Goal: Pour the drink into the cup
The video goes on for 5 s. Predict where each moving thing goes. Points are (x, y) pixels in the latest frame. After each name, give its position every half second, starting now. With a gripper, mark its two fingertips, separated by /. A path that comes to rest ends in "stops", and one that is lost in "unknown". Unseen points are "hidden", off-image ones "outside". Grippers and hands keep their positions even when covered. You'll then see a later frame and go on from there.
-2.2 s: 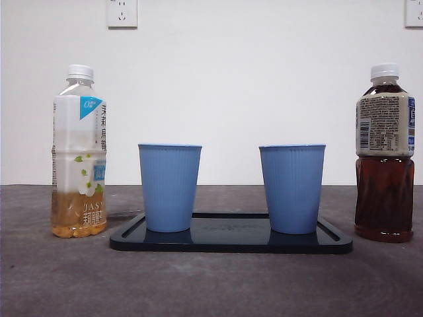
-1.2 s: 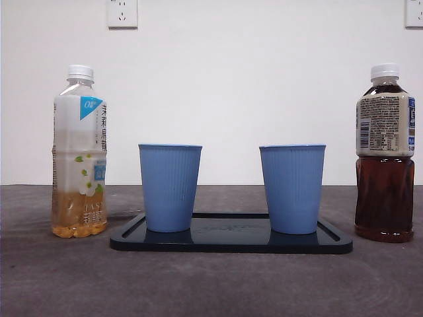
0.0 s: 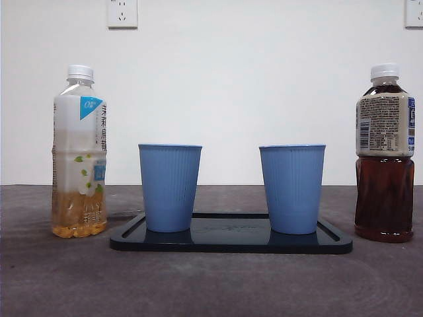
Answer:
dark oolong tea bottle: (385, 156) (385, 156) (385, 156) (385, 156) (386, 156) (389, 145) (386, 97) (375, 94) (374, 103) (376, 100) (379, 70)
right gripper: outside (395, 3)/(422, 23) (377, 53)/(420, 71) (351, 123)/(413, 138) (346, 150)/(399, 160) (357, 153)/(397, 156) (373, 117)/(403, 111) (384, 122)/(395, 109) (392, 131)/(394, 116) (391, 127)/(397, 114) (370, 92)/(400, 83)

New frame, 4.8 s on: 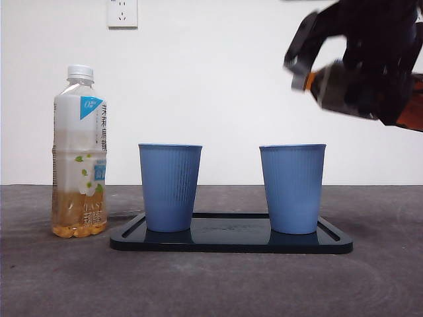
dark oolong tea bottle: (377, 97) (383, 83) (384, 124) (373, 157) (375, 157) (379, 156) stops
left gripper: outside outside outside outside outside outside outside (63, 56)/(4, 85) (80, 87)/(22, 113) (106, 125)/(51, 144) (120, 146)/(69, 159)
right gripper: (387, 125)/(397, 112) (362, 100)/(401, 94) (355, 136)/(397, 133) (345, 164)/(384, 164) (341, 155)/(390, 156) (344, 122)/(406, 124) (356, 94)/(422, 98) outside outside outside outside

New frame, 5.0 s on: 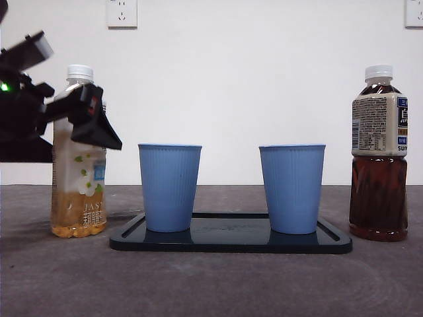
white-label jasmine tea bottle: (79, 154) (79, 154) (76, 147) (59, 112) (49, 91) (61, 103) (70, 115) (73, 109) (71, 106) (72, 105) (75, 90)
left gripper: (121, 147)/(70, 159) (116, 157)/(73, 166) (110, 151)/(72, 157) (95, 119)/(52, 121) (75, 106)/(39, 101) (69, 130)/(50, 120) (68, 147)/(61, 132) (68, 142)/(65, 126) (65, 137)/(62, 123) (68, 137)/(63, 123) (83, 117)/(64, 103)

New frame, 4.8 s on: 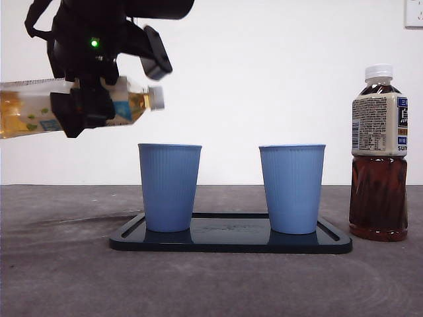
white-label jasmine tea bottle: (73, 105) (79, 64) (81, 81) (80, 114) (87, 136) (85, 151) (85, 153) (81, 154) stops
left gripper: (71, 137)/(65, 123) (102, 82)/(64, 70) (115, 93)/(64, 88) (111, 125)/(65, 129) (116, 145)/(72, 149) (114, 159)/(69, 161) (115, 161)/(65, 164) (116, 138)/(60, 144) (106, 108)/(46, 116) outside outside

